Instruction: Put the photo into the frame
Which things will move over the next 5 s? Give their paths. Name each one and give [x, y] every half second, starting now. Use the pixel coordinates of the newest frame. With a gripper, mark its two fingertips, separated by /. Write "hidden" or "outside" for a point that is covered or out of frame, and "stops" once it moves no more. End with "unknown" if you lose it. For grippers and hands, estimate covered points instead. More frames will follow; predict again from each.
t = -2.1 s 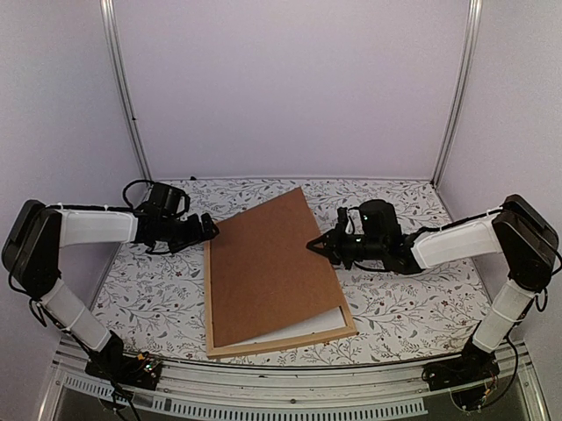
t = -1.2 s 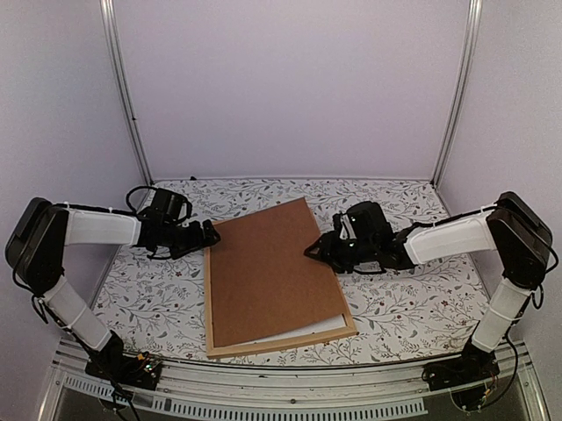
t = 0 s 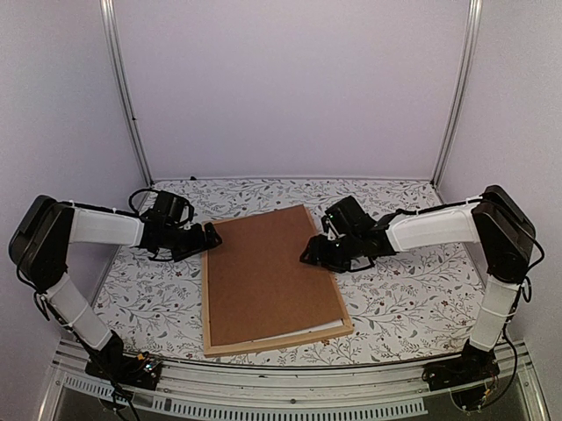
brown backing board: [266, 271] [267, 272] [267, 272] [267, 274] [267, 274] [267, 274] [267, 274] [267, 274] [267, 274] [276, 275] [290, 279]
wooden picture frame: [267, 275] [267, 275] [267, 275] [267, 275] [267, 275] [267, 275] [267, 275] [267, 275] [267, 275] [276, 276] [290, 279]
robot's left gripper: [194, 251]/[220, 241] [194, 252]/[220, 242] [194, 252]/[220, 242] [194, 252]/[220, 242] [193, 252]/[219, 243] [192, 252]/[218, 243] [192, 256]/[218, 247] [195, 262]/[220, 252] [203, 263]/[228, 253] [206, 264]/[230, 254] [228, 282]/[252, 272]
robot's right gripper: [301, 260]/[318, 266] [302, 261]/[321, 266] [304, 260]/[324, 264] [307, 258]/[327, 261] [317, 259]/[336, 261] [326, 262]/[343, 264] [329, 268]/[345, 270] [326, 274]/[342, 275] [324, 279]/[341, 279] [327, 272]/[345, 274] [343, 270]/[363, 272]

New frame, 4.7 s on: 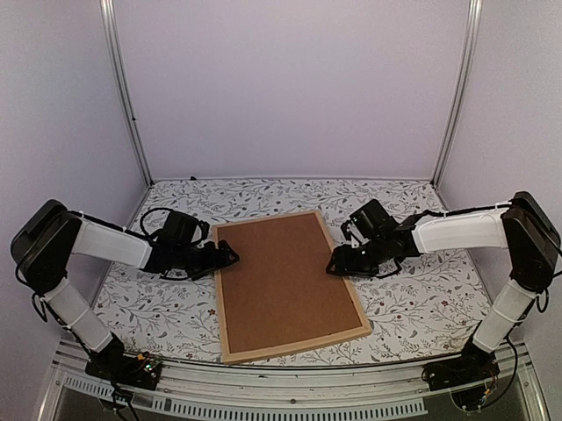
brown backing board: [280, 276] [295, 280] [295, 280] [295, 279] [297, 275] [298, 267] [298, 277] [303, 277] [308, 278] [313, 278] [313, 278]
wooden picture frame: [280, 277] [295, 281] [295, 281] [295, 280] [297, 276] [298, 268] [298, 278] [303, 278] [308, 279] [313, 279] [313, 279]
robot's left gripper: [215, 269]/[239, 259] [221, 282]/[247, 274] [213, 255]/[241, 250] [200, 238]/[226, 233] [215, 227]/[240, 226] [229, 223]/[250, 225] [221, 241]/[241, 240] [208, 258]/[229, 256] [209, 260]/[231, 259] [218, 300]/[240, 304] [205, 262]/[231, 261]
robot's right gripper: [328, 271]/[346, 273] [352, 271]/[372, 272] [356, 276]/[371, 274] [359, 278]/[365, 277] [359, 268]/[364, 267] [358, 237]/[371, 236] [383, 252]/[407, 259] [379, 295]/[404, 305] [370, 292]/[395, 303] [368, 244]/[392, 253] [367, 231]/[390, 238]

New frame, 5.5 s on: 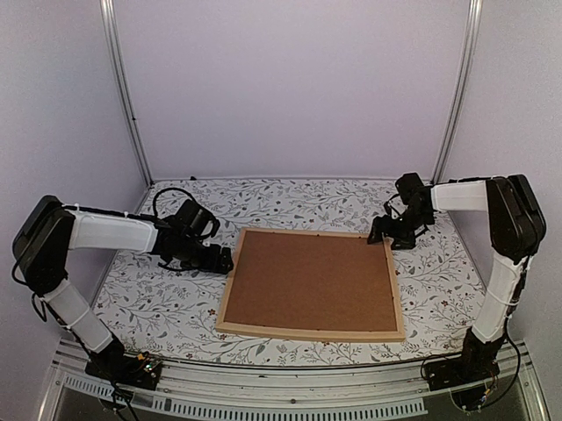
robot's left gripper: [205, 264]/[231, 266] [207, 268]/[233, 271] [210, 269]/[236, 271] [213, 269]/[240, 272] [214, 267]/[243, 271] [213, 264]/[243, 271] [208, 263]/[237, 267] [206, 250]/[234, 250] [196, 248]/[223, 248] [201, 250]/[228, 249] [204, 250]/[232, 250]
robot's right gripper: [369, 241]/[392, 247] [368, 246]/[391, 252] [368, 245]/[389, 253] [368, 242]/[389, 250] [369, 240]/[389, 247] [368, 238]/[389, 246] [364, 238]/[385, 245] [357, 240]/[377, 247] stops

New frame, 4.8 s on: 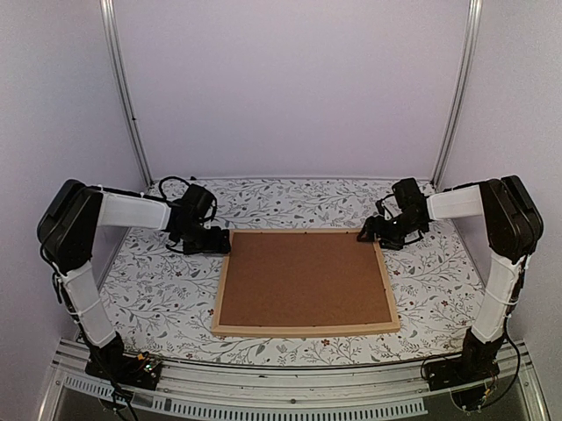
robot's left gripper: [204, 251]/[231, 250] [205, 248]/[233, 250] [207, 245]/[235, 248] [236, 248]/[264, 256] [224, 248]/[254, 256] [198, 249]/[225, 247] [195, 253]/[218, 252] [194, 255]/[218, 254] [197, 256]/[220, 254] [194, 253]/[218, 252] [197, 251]/[221, 251]
robot's right gripper: [357, 240]/[377, 247] [357, 239]/[377, 246] [358, 237]/[377, 244] [354, 237]/[373, 244] [350, 238]/[369, 245] [354, 246]/[373, 253] [355, 248]/[373, 255] [357, 250]/[373, 255] [368, 257]/[376, 259] [378, 268]/[384, 270] [377, 267]/[387, 270]

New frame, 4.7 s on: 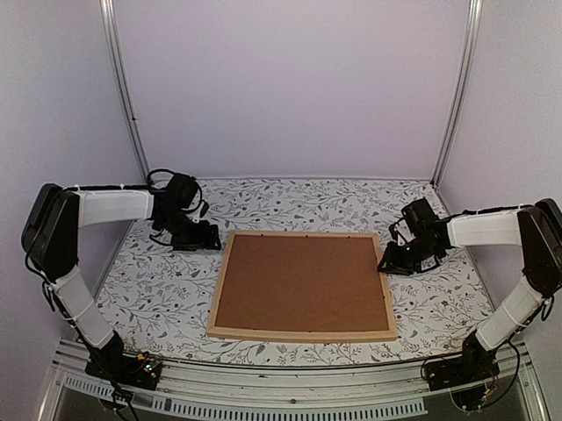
robot's left gripper: [196, 249]/[220, 248] [199, 251]/[224, 251] [202, 256]/[226, 256] [201, 256]/[226, 257] [204, 256]/[229, 258] [215, 259]/[241, 261] [222, 258]/[249, 261] [204, 254]/[233, 257] [188, 290]/[217, 293] [187, 295]/[218, 298] [183, 296]/[216, 300]

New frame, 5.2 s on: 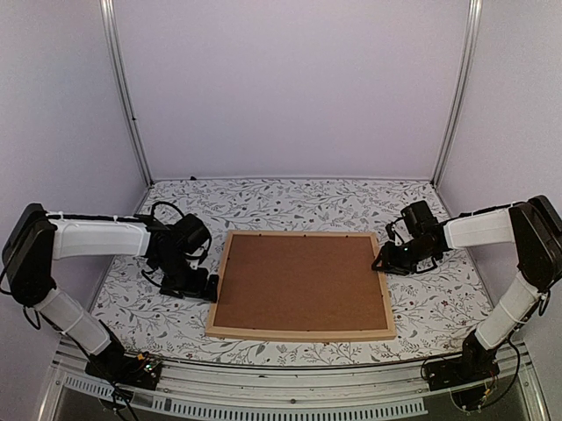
robot's left gripper: [183, 296]/[216, 301] [185, 296]/[218, 301] [195, 300]/[229, 305] [195, 287]/[229, 292] [196, 263]/[221, 262] [213, 272]/[227, 272] [219, 272]/[228, 272] [225, 277]/[234, 276] stops
robot's right gripper: [372, 268]/[382, 270] [372, 268]/[382, 270] [372, 268]/[382, 270] [373, 268]/[382, 270] [373, 269]/[385, 272] [376, 265]/[391, 269] [382, 255]/[397, 258] stops

